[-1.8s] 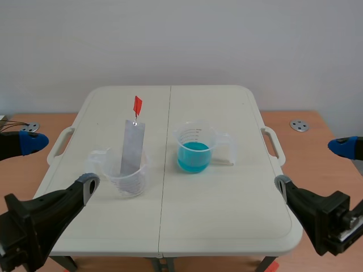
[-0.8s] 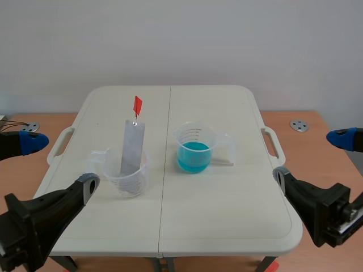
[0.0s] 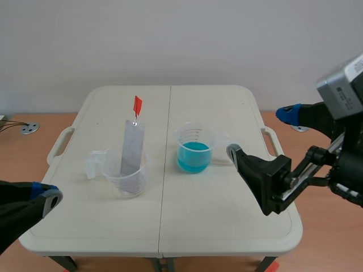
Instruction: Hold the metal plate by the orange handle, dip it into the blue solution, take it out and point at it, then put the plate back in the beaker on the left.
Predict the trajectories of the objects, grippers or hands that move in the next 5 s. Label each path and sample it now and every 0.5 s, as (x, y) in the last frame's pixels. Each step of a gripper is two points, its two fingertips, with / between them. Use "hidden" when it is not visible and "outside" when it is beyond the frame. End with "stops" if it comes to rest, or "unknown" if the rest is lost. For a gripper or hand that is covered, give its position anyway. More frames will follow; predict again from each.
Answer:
robot's left gripper: (54, 194)/(54, 194) outside outside outside outside outside outside outside outside outside outside
robot's right gripper: (236, 148)/(282, 116) (206, 139)/(249, 111) (174, 132)/(217, 104) (155, 127)/(195, 105) (130, 114)/(169, 95) (116, 107)/(156, 91) (109, 115)/(147, 99) (119, 113)/(140, 104) (125, 109)/(139, 103) (134, 108)/(135, 108) (128, 108)/(129, 107)

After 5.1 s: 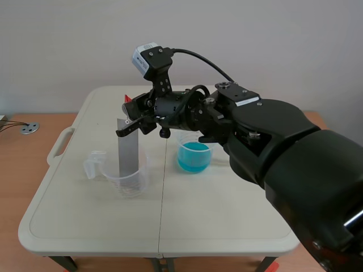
metal plate with orange handle: (128, 148) (123, 150) (117, 146) (114, 120) (111, 95) (162, 74) (196, 70) (219, 65) stops
robot's left gripper: outside outside outside outside outside outside (39, 160)/(39, 160) (116, 134)/(116, 134) (158, 121)/(158, 121) (175, 114)/(175, 114) (181, 112)/(181, 112)
robot's right gripper: (126, 107)/(127, 106) (117, 109)/(118, 109) (111, 109)/(112, 109) (104, 89)/(105, 88) (102, 43)/(103, 42) (160, 21)/(161, 20) (201, 17)/(202, 16) (227, 13)/(228, 12) stops

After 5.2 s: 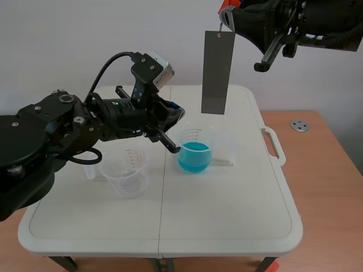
metal plate with orange handle: (217, 66) (217, 66) (216, 66) (212, 72) (209, 92) (202, 100) (200, 113) (200, 123) (199, 128) stops
robot's left gripper: (181, 112)/(181, 112) (170, 109)/(170, 109) (67, 105)/(67, 105) outside outside outside outside outside outside outside outside
robot's right gripper: (227, 12)/(227, 11) (227, 12)/(227, 11) (227, 12)/(227, 11) (218, 18)/(219, 17) (211, 51)/(211, 50) (206, 63)/(207, 63) (205, 75)/(205, 74) (198, 98)/(199, 98) (200, 101)/(200, 100) stops

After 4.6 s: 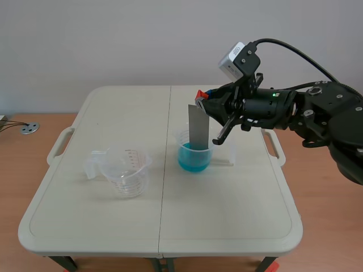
metal plate with orange handle: (199, 129) (199, 129) (199, 129) (199, 129) (198, 129) (194, 126) (193, 113) (197, 94) (199, 76) (195, 63) (197, 63)
robot's left gripper: outside outside outside outside outside outside outside outside outside (10, 140)/(10, 140) (120, 134)/(120, 134)
robot's right gripper: (200, 102)/(200, 101) (200, 102)/(200, 101) (200, 102)/(200, 101) (200, 102)/(200, 101) (198, 100)/(199, 99) (197, 97)/(198, 96) (194, 80)/(194, 80) (199, 58)/(199, 57) (206, 29)/(206, 28) (201, 14)/(202, 13) (202, 15)/(203, 14)

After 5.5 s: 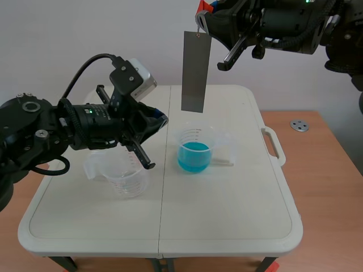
metal plate with orange handle: (196, 66) (196, 66) (196, 71) (196, 72) (191, 63) (184, 56) (167, 59) (127, 66) (104, 78) (102, 90) (98, 101)
robot's left gripper: (164, 119)/(164, 119) (164, 115)/(164, 115) (164, 112)/(164, 112) (129, 113)/(129, 113) outside outside outside outside outside stops
robot's right gripper: (202, 16)/(202, 15) (202, 16)/(203, 16) (202, 22)/(203, 21) (202, 23)/(202, 22) (201, 22)/(201, 21) outside (171, 1)/outside (120, 2)/(121, 1) (79, 19)/(80, 18) (80, 34)/(81, 33) (84, 47)/(85, 46)

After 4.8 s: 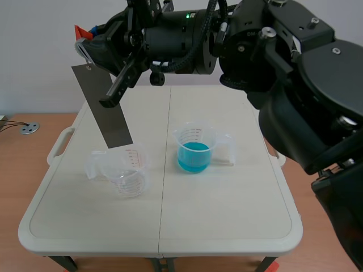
metal plate with orange handle: (103, 99) (98, 108) (105, 119) (117, 130) (119, 142) (124, 151) stops
robot's right gripper: (82, 45)/(83, 44) (89, 60)/(90, 60) (100, 76)/(101, 75) (105, 91)/(106, 90) (112, 107)/(113, 106) (118, 116)/(119, 115) (120, 118)/(121, 117) (117, 122)/(124, 116) (111, 125)/(143, 102) (119, 123)/(154, 100) (164, 91)/(199, 73)

